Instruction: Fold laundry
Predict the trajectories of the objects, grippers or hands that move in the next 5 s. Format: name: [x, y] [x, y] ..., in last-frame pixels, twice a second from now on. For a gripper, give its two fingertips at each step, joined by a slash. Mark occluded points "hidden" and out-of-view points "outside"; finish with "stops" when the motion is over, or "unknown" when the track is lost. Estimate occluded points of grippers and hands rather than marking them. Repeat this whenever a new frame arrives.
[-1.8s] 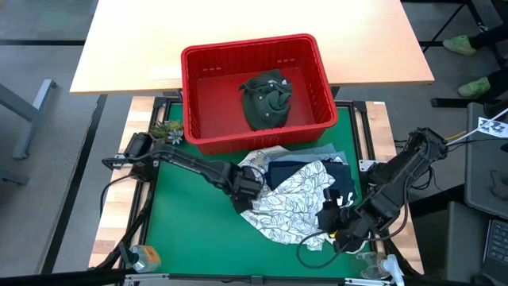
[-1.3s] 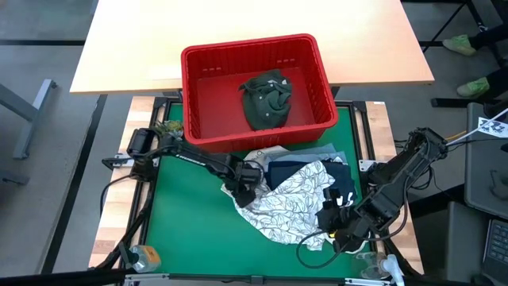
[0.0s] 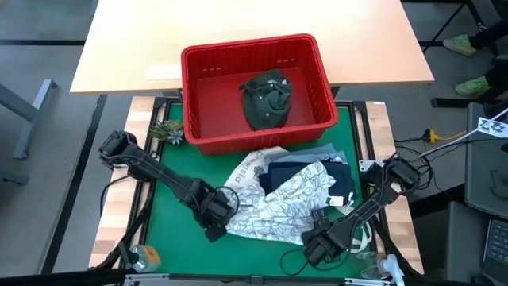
robot's left gripper: [207, 223]/[207, 223] [217, 223]/[219, 226] [203, 226]/[206, 235] [201, 225]/[205, 232] [201, 235]/[202, 236] [203, 240]/[203, 240] [204, 240]/[204, 240] [207, 241]/[207, 241] [207, 241]/[207, 242] [208, 241]/[208, 241] [207, 214]/[207, 214]
robot's right gripper: [324, 240]/[321, 231] [331, 241]/[327, 231] [331, 241]/[328, 231] [331, 241]/[327, 231] [331, 241]/[327, 231] [330, 240]/[326, 230] [336, 263]/[332, 252] [333, 260]/[329, 250] [331, 252]/[329, 243] [332, 245]/[331, 243] [331, 224]/[331, 224]

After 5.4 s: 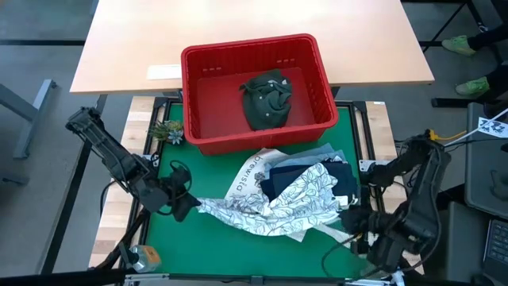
white leaf-patterned shirt: [279, 206] [278, 213] [277, 220] [276, 228] [278, 236] stops
robot's left gripper: [201, 204]/[201, 204] [197, 185]/[197, 185] [195, 235]/[195, 235] [187, 272]/[187, 272] [188, 283]/[188, 283] [187, 278]/[190, 283] [218, 240]/[220, 246] [230, 204]/[234, 209] [231, 198]/[234, 202] [231, 206]/[233, 209] [232, 209]/[233, 210]
robot's right gripper: [336, 213]/[336, 213] [342, 195]/[342, 195] [345, 233]/[345, 233] [351, 258]/[351, 257] [352, 271]/[352, 270] [351, 273]/[351, 270] [352, 269]/[350, 258] [333, 244]/[330, 234] [329, 241]/[327, 230] stops

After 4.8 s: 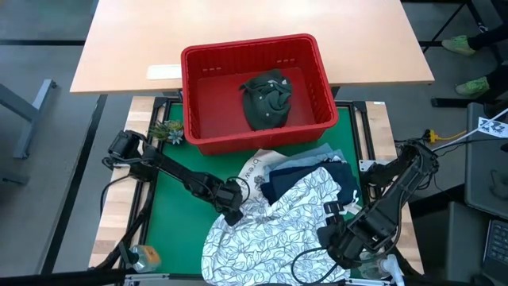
robot's left gripper: [231, 209]/[232, 210] [234, 212]/[236, 215] [234, 212]/[236, 215] [235, 211]/[235, 211] [236, 210]/[236, 210] [233, 206]/[237, 211] [233, 202]/[238, 209] [235, 208]/[238, 213] [234, 205]/[234, 205] [220, 196]/[220, 196] [204, 193]/[204, 193]
robot's right gripper: [330, 242]/[327, 231] [330, 242]/[327, 231] [328, 240]/[325, 229] [319, 215]/[317, 205] [319, 212]/[317, 202] [319, 214]/[316, 205] [319, 214]/[316, 205] [317, 215]/[315, 206] [317, 201]/[316, 191] [313, 181]/[313, 172] [313, 183]/[312, 176]

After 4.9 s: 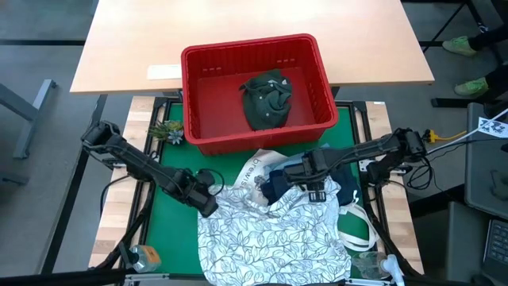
white leaf-patterned shirt: [274, 234] [271, 234] [265, 227] [265, 227] [266, 226] [266, 226] stops
robot's left gripper: [206, 194]/[206, 194] [195, 193]/[195, 193] [192, 189]/[193, 189] [192, 186]/[193, 186] [189, 183]/[195, 189] [201, 177]/[207, 183] [209, 181]/[214, 186] [206, 181]/[210, 187] [209, 188]/[210, 188] stops
robot's right gripper: [313, 183]/[312, 175] [311, 172]/[311, 171] [320, 149]/[320, 149] [319, 150]/[319, 149] [319, 152]/[320, 150] [317, 154]/[320, 145] [318, 156]/[321, 147] [319, 159]/[321, 150] [320, 162]/[322, 153] [324, 160]/[324, 150] [314, 157]/[315, 147]

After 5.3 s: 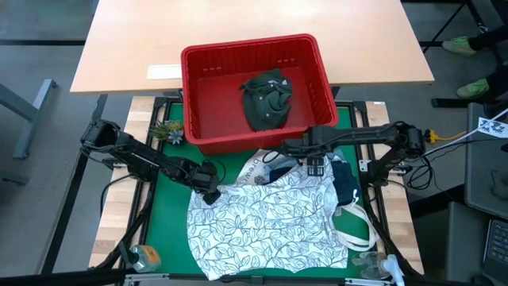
white leaf-patterned shirt: [268, 222] [268, 222] [268, 222] [268, 222] [268, 222] [268, 222] [268, 222] [268, 222] [268, 226] [268, 232] [268, 237]
robot's left gripper: [209, 186]/[210, 187] [209, 186]/[210, 187] [209, 187]/[210, 188] [209, 187]/[210, 188] [210, 187]/[210, 188] [210, 187]/[210, 188] [210, 187]/[210, 188] [211, 183]/[212, 183] [208, 181]/[208, 181] [207, 205]/[207, 205] [204, 232]/[204, 232]
robot's right gripper: [314, 158]/[314, 149] [315, 156]/[315, 147] [317, 160]/[318, 151] [313, 158]/[313, 149] [310, 159]/[310, 150] [311, 160]/[311, 151] [314, 161]/[314, 154] [313, 155]/[312, 154] [315, 150]/[315, 150] [323, 177]/[323, 177] [334, 220]/[334, 220]

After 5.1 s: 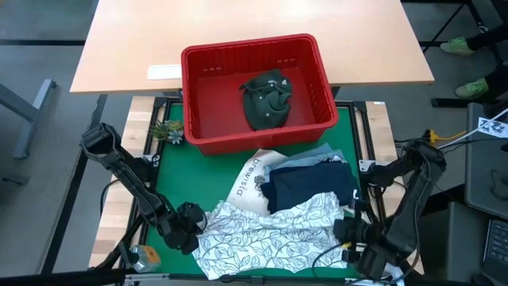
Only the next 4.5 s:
robot's left gripper: [203, 233]/[203, 233] [205, 230]/[205, 232] [213, 222]/[214, 229] [210, 227]/[211, 232] [211, 226]/[212, 231] [211, 226]/[212, 231] [211, 225]/[212, 231] [214, 227]/[214, 232] [225, 209]/[226, 215] [216, 206]/[218, 216]
robot's right gripper: [335, 224]/[335, 224] [336, 228]/[336, 227] [336, 228]/[336, 227] [337, 238]/[337, 237] [328, 248]/[328, 237] [332, 243]/[332, 232] [335, 235]/[335, 226] [338, 231]/[338, 229] [342, 231]/[342, 230] [342, 230]/[342, 230]

